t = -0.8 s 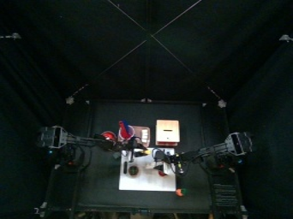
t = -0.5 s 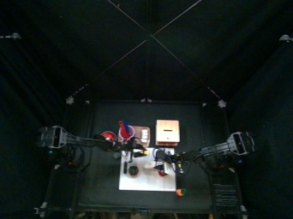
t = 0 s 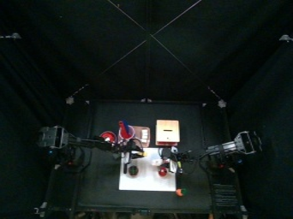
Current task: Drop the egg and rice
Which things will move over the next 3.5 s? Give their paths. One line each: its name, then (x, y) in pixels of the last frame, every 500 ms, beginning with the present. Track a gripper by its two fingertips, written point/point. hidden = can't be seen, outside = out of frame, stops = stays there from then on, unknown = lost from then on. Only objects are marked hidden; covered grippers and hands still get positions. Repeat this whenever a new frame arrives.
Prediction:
yellow toy egg: (143, 154) (142, 154) (141, 154) (142, 152) (146, 146) (145, 144) (142, 152) (141, 156)
white toy rice: (157, 163) (163, 155) (166, 153) stops
left gripper: (144, 157)/(144, 152) (143, 157)/(144, 152) (142, 157)/(144, 152) (143, 155)/(144, 150) (146, 149)/(148, 144) (145, 147)/(147, 142) (143, 154)/(144, 149) (142, 159)/(143, 154)
right gripper: (159, 166)/(161, 160) (163, 158)/(166, 152) (165, 156)/(167, 150) (165, 156)/(168, 150) (165, 156)/(168, 150) (166, 158)/(168, 149) (166, 160)/(167, 149) (165, 161)/(167, 149)

